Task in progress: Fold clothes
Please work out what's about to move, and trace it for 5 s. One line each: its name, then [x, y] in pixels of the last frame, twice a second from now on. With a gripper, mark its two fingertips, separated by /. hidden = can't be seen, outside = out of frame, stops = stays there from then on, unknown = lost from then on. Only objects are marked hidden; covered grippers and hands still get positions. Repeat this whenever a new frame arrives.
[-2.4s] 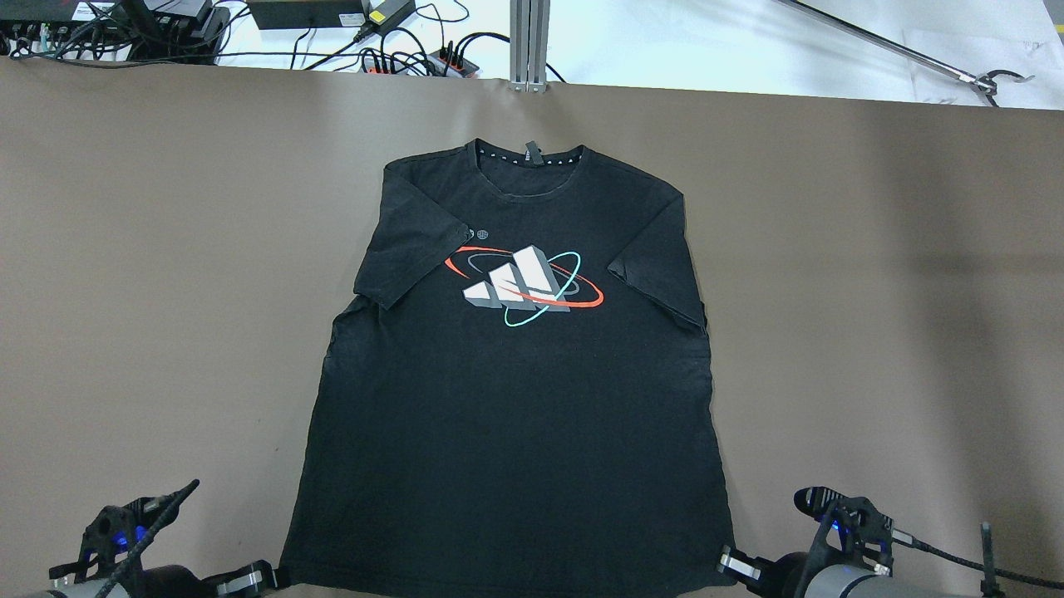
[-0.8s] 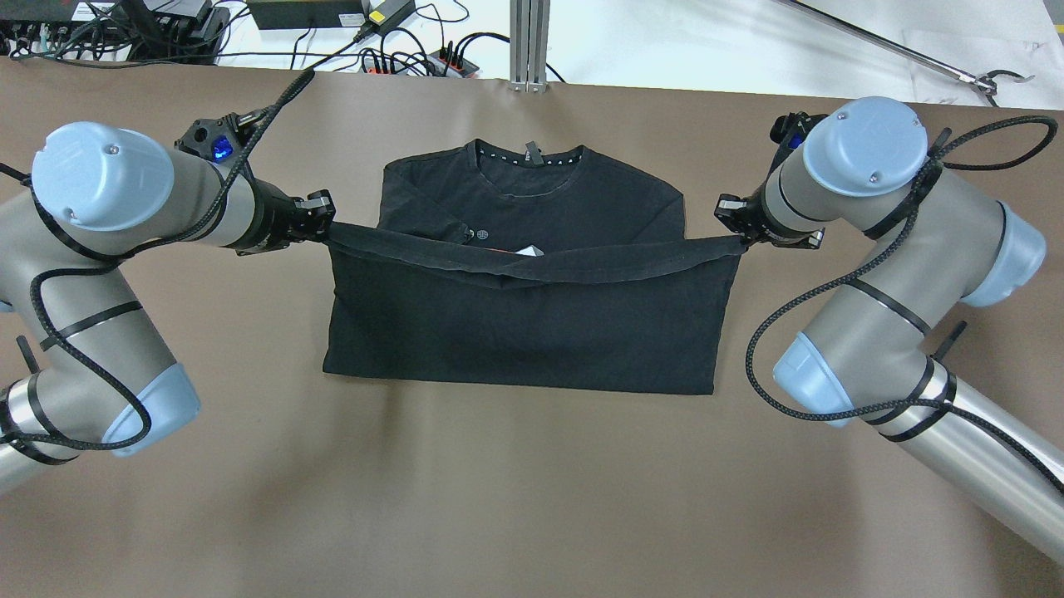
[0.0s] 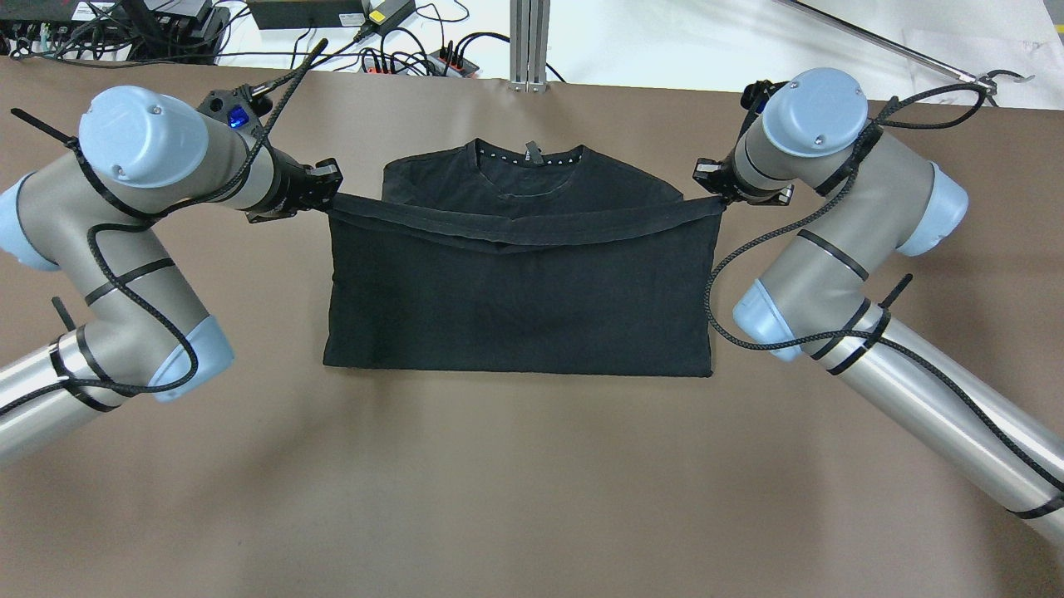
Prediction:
black T-shirt: [524, 271] [524, 264] [521, 258] [519, 254] [519, 254] [519, 254] [519, 254] [519, 254] [519, 254] [531, 270] [554, 346]
robot's left gripper: [327, 203]/[328, 203] [345, 179]/[346, 179] [342, 171]/[344, 171] [317, 169]/[344, 155] [313, 164]/[349, 145] [309, 157]/[345, 137] [310, 153]/[346, 133] [310, 153]/[347, 133] [311, 152]/[348, 133] [311, 153]/[347, 133] [305, 146]/[341, 124]
robot's right gripper: [721, 202]/[722, 202] [711, 188]/[712, 188] [713, 187]/[714, 187] [698, 162]/[716, 171] [673, 202]/[721, 229] [685, 296]/[732, 322] [688, 334]/[717, 351] [684, 347]/[706, 361] [686, 353]/[695, 359] [696, 375]/[697, 376] [658, 489]/[659, 490]

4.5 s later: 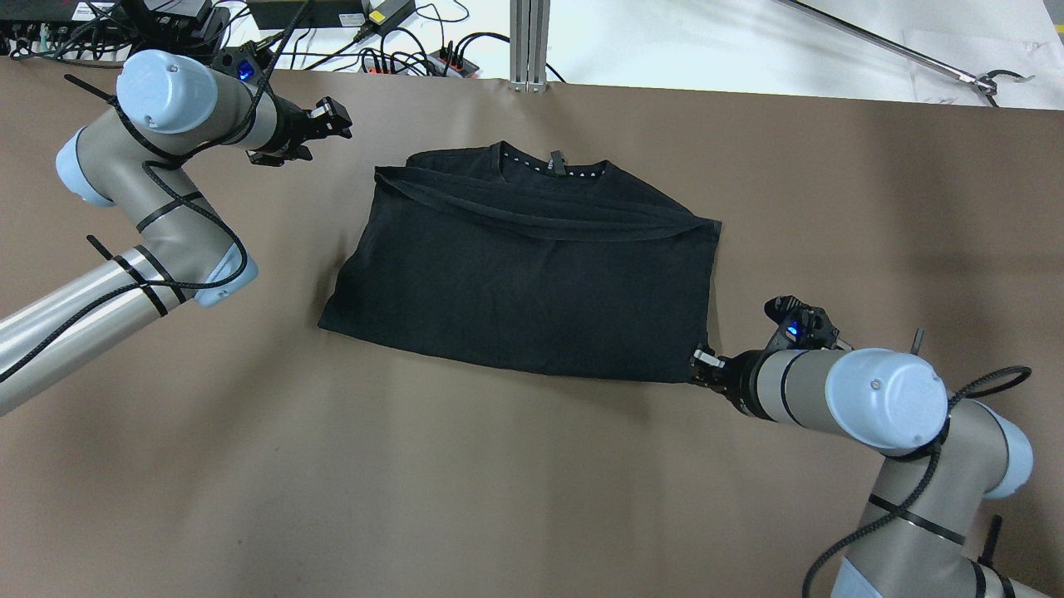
black T-shirt: [532, 271] [556, 352] [577, 426] [577, 435] stops
robot's left gripper: [311, 153]/[347, 133] [304, 145]/[340, 124] [286, 137]/[321, 114] [296, 151]/[332, 126] [296, 240]/[335, 211] [340, 340]/[378, 314] [346, 386]/[384, 361] [347, 406]/[386, 382] [344, 411]/[381, 389] [354, 401]/[367, 393] [352, 387]/[353, 386]
robot's right gripper: [695, 380]/[696, 381] [657, 498]/[658, 499] outside outside [659, 585]/outside [656, 542]/[711, 583] [654, 515]/[706, 557] [653, 504]/[704, 546] stops

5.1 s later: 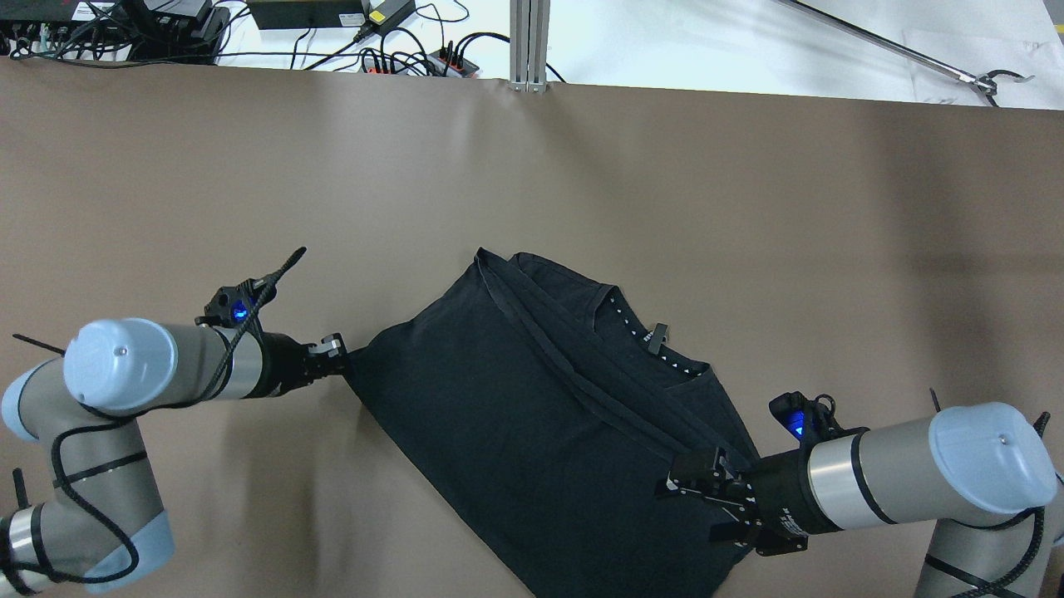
black T-shirt: [567, 432] [532, 379] [514, 337] [512, 326] [512, 326] [512, 326] [512, 326] [512, 326] [512, 326] [512, 326] [533, 366]
robot's left gripper: [347, 369]/[349, 368] [358, 235]/[359, 234] [453, 130]/[455, 129] [455, 130]/[465, 124] [390, 171]/[433, 147] [370, 190]/[415, 166] [365, 196]/[410, 172] [360, 200]/[404, 176] [350, 208]/[395, 184] stops
robot's right gripper: [656, 496]/[706, 538] [653, 459]/[698, 501] [663, 403]/[702, 445] [657, 383]/[695, 424] [578, 414]/[629, 438] [553, 474]/[587, 472] [549, 469]/[574, 463] [552, 462]/[576, 454] [560, 456]/[572, 452] [576, 446]/[577, 445] [614, 518]/[614, 518]

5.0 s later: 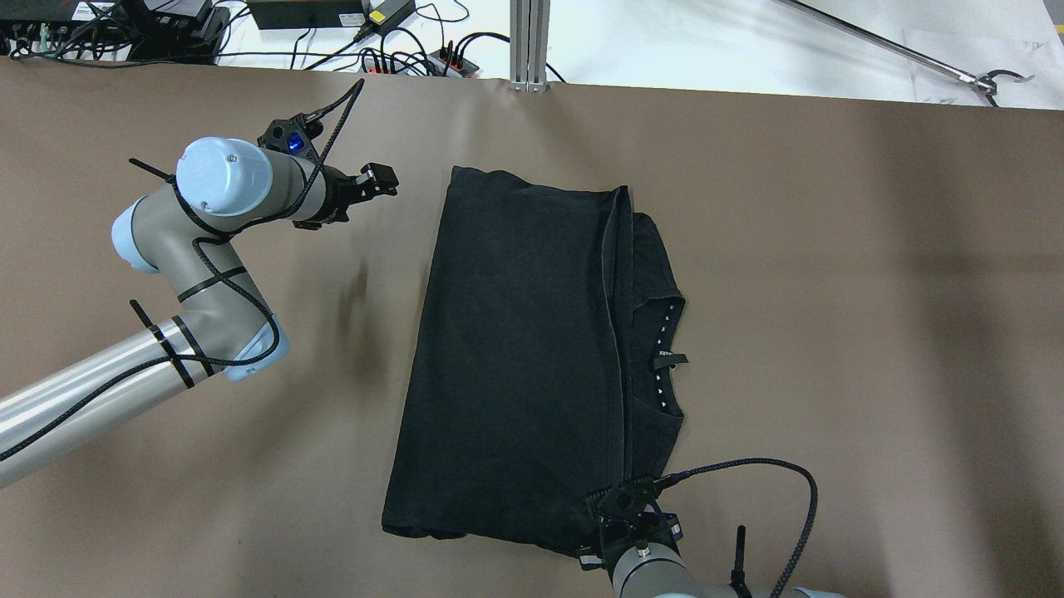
robot's left gripper: [348, 215]/[392, 191] [336, 224]/[380, 199] [336, 227]/[380, 202] [329, 236]/[373, 211] [324, 239]/[368, 214] [324, 239]/[368, 214] [325, 236]/[369, 211] [329, 233]/[373, 208] [339, 232]/[384, 205] [354, 244]/[399, 217] [370, 255]/[414, 227]
robot's right gripper: [614, 519]/[615, 519] [618, 504]/[623, 503] [593, 423]/[650, 409] [589, 374]/[644, 357] [594, 362]/[646, 345] [628, 336]/[678, 316] [659, 328]/[709, 306] [623, 332]/[681, 331] [603, 421]/[656, 451] [606, 486]/[650, 524] [609, 505]/[648, 538]

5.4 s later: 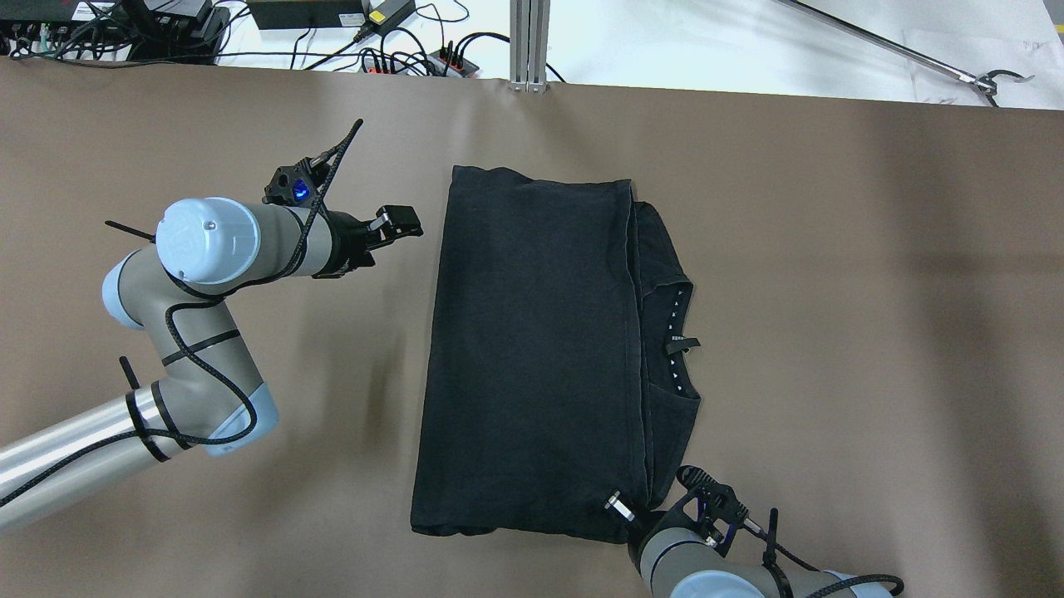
black T-shirt: [550, 357] [550, 357] [550, 357] [551, 359] [552, 365] [554, 369] [554, 370] [555, 364] [559, 344] [562, 325] [565, 307]
robot's left gripper: [374, 258]/[418, 230] [373, 261]/[417, 234] [379, 260]/[421, 229] [388, 368]/[426, 330] [390, 514]/[427, 483] [396, 536]/[427, 511] [411, 529]/[427, 517] [422, 525]/[424, 524] [429, 447]/[430, 445] [446, 286]/[447, 285] [458, 208]/[460, 205]
robot's right gripper: [625, 508]/[637, 518] [630, 503]/[637, 509] [636, 503]/[637, 504] [636, 513]/[638, 515] [631, 521]/[633, 523] [631, 520]/[633, 522] [631, 520]/[633, 522] [630, 519]/[632, 520] [643, 453]/[645, 455] [650, 331]/[651, 333] [633, 249]/[636, 252]

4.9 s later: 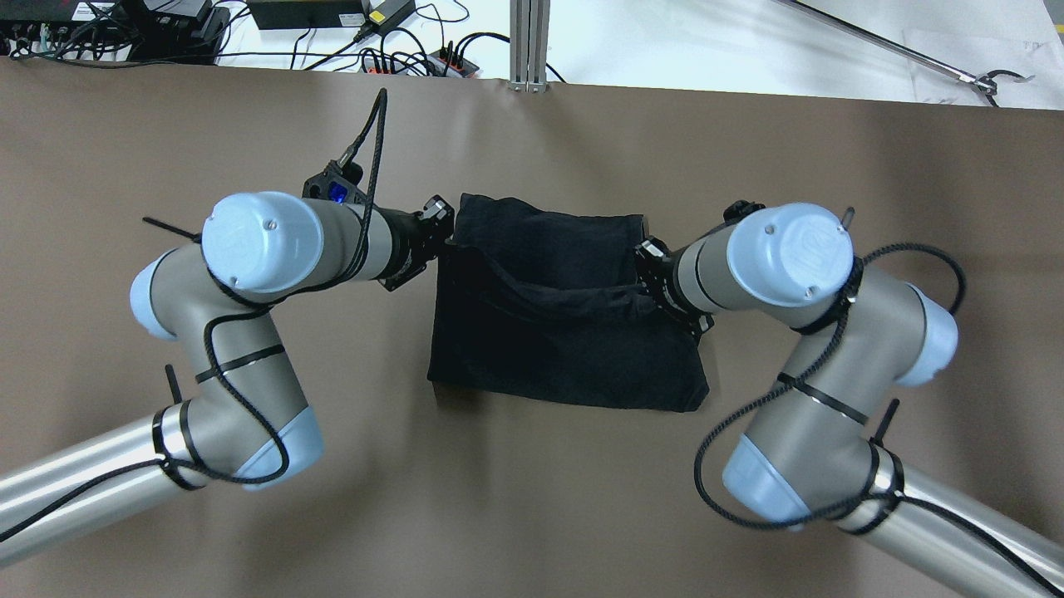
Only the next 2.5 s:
robot's left gripper: [452, 220]/[454, 218] [447, 175]/[473, 149] [423, 143]/[462, 106] [236, 104]/[297, 99] outside/[10, 110] outside
robot's right gripper: [637, 265]/[639, 267] [627, 189]/[646, 208] [647, 165]/[691, 197] [782, 158]/[837, 162] [1001, 153]/outside outside

